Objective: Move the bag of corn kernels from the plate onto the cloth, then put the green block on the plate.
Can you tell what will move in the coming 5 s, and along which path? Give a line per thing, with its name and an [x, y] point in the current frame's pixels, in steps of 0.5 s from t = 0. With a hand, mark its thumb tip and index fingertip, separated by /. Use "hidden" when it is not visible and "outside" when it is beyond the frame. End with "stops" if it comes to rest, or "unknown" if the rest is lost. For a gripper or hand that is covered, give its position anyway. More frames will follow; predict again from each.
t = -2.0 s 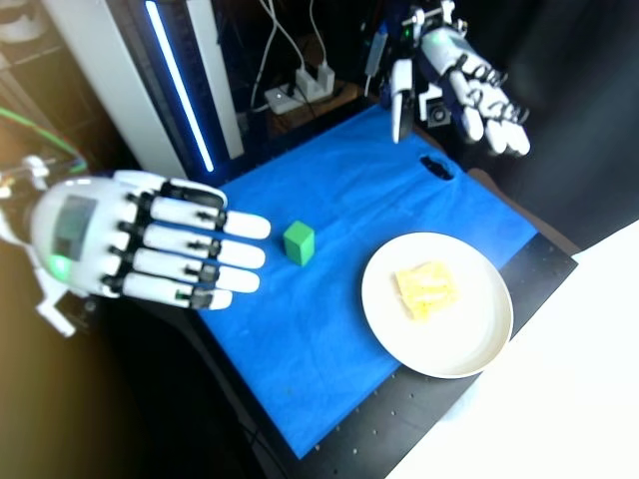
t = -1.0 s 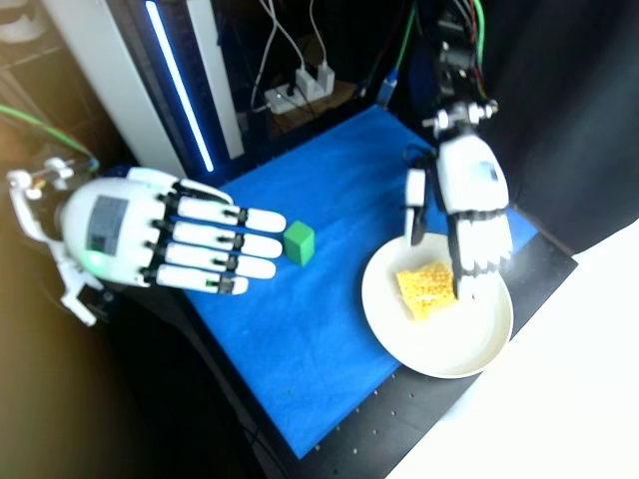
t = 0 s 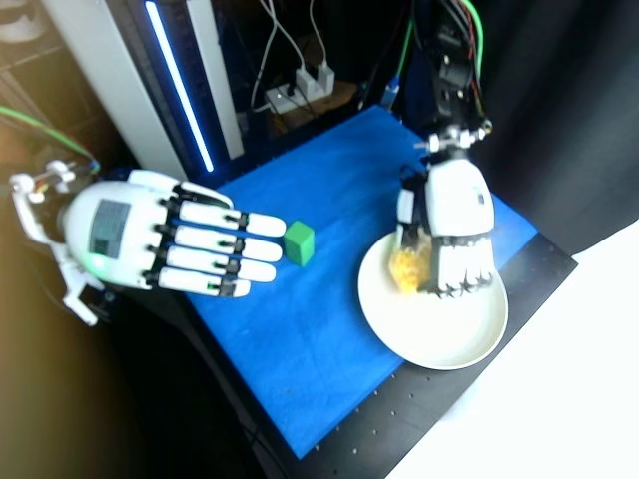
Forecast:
bag of yellow corn kernels: [416, 265] [401, 232] [392, 213] [392, 213] [390, 212] [387, 212] [379, 203] [370, 187] stops
left robot hand: [232, 207]/[285, 228] [232, 206]/[285, 226] [232, 206]/[286, 225] [232, 206]/[286, 223] [231, 206]/[285, 223] [231, 206]/[284, 224] [231, 206]/[284, 224] [231, 206]/[285, 224] [232, 205]/[286, 224] [252, 210]/[310, 225] [282, 222]/[342, 227]
right robot hand: [402, 252]/[421, 290] [394, 203]/[411, 228] [384, 173]/[404, 195] [370, 175]/[402, 205] [365, 181]/[398, 216] [374, 191]/[391, 218] [374, 185]/[388, 206] [356, 168]/[388, 193] [345, 146]/[405, 174] [360, 127]/[438, 144] [376, 127]/[458, 134]

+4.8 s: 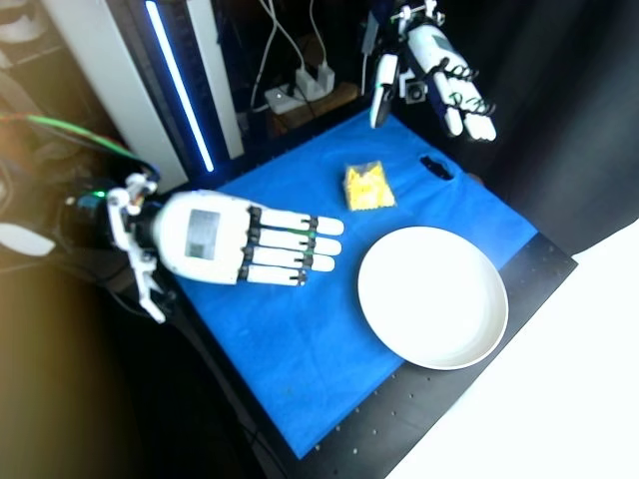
green block: [299, 242] hidden hidden hidden hidden hidden hidden hidden hidden [399, 306] [399, 306]
left robot hand: [279, 222]/[342, 228] [287, 223]/[341, 227] [295, 224]/[340, 226] [304, 226]/[339, 226] [367, 218]/[407, 221] [395, 256]/[436, 256] [395, 294]/[436, 301] [394, 280]/[444, 288] [395, 252]/[454, 259] [395, 225]/[465, 231] [330, 198]/[399, 203]
right robot hand: [374, 127]/[455, 135] [379, 127]/[461, 132] [384, 127]/[467, 129] [388, 127]/[473, 127] [390, 128]/[475, 129] [390, 131]/[477, 133] [389, 130]/[476, 134] [389, 129]/[478, 133] [391, 129]/[479, 132] [392, 129]/[481, 131] [400, 117]/[491, 112]

